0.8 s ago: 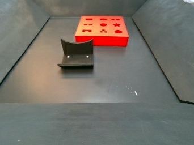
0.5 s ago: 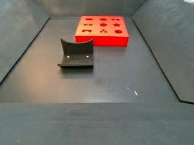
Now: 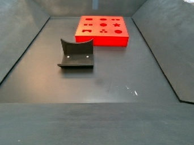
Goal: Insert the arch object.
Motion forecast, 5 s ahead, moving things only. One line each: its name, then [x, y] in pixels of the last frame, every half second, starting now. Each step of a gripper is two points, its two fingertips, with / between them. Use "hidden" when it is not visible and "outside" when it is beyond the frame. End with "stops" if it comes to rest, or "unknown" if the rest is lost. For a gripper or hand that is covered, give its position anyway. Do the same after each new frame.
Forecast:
blue-grey arch peg: [95, 1] [88, 5] [85, 8] [85, 8] [86, 10] [86, 12] [86, 14] [87, 16] [87, 18] [86, 20] [86, 23]
robot gripper: outside outside [87, 6]/[82, 5] [87, 7]/[83, 5] [87, 8]/[86, 7] [86, 11]/[87, 9] [86, 13]/[87, 11] [86, 15]/[87, 13] [86, 17]/[87, 16] [85, 19]/[86, 17] [85, 22]/[86, 20]

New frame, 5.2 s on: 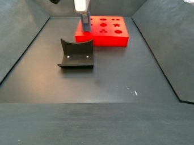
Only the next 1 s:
blue-grey arch peg: [86, 25] [87, 28] [89, 31]
robot gripper: [86, 23]/[86, 21] [87, 26]/[88, 24] [89, 29]/[89, 28]

